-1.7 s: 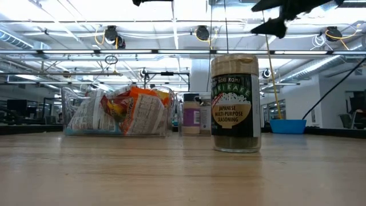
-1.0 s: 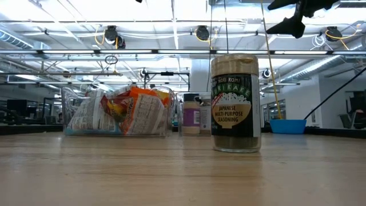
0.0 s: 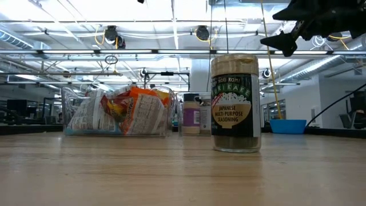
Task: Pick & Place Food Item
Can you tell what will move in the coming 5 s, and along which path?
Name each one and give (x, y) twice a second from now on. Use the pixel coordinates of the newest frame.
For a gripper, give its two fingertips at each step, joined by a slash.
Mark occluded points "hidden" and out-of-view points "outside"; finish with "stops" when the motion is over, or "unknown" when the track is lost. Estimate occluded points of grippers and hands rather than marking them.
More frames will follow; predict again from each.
robot's left gripper: (183, 3)/outside outside outside outside outside outside outside outside outside outside (234, 46)/(243, 34)
robot's right gripper: (271, 10)/(262, 30) (270, 13)/(261, 32) (280, 14)/(266, 32) (280, 19)/(267, 37) (279, 25)/(270, 40) (290, 19)/(277, 36) (294, 21)/(281, 38) (290, 36)/(278, 51) (289, 41)/(278, 53) stops

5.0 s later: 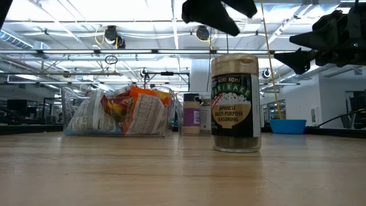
furikake seasoning jar: (236, 103) (237, 103) (236, 89) (227, 62) (200, 39) (208, 82) (210, 99) (212, 111) (213, 114) stops
robot's left gripper: (234, 46)/(243, 34) (230, 71)/(242, 56) (231, 94)/(241, 89) (222, 52)/(228, 41) (200, 41)/(206, 36) (210, 78)/(217, 76) (213, 91)/(221, 90) (213, 100)/(223, 100) (201, 48)/(207, 43) outside (127, 40)/(126, 30)

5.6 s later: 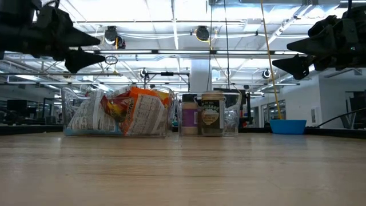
robot's left gripper: (122, 68)/(117, 56) (113, 58)/(103, 45) (113, 61)/(104, 49) (115, 66)/(107, 55) (116, 67)/(107, 57) stops

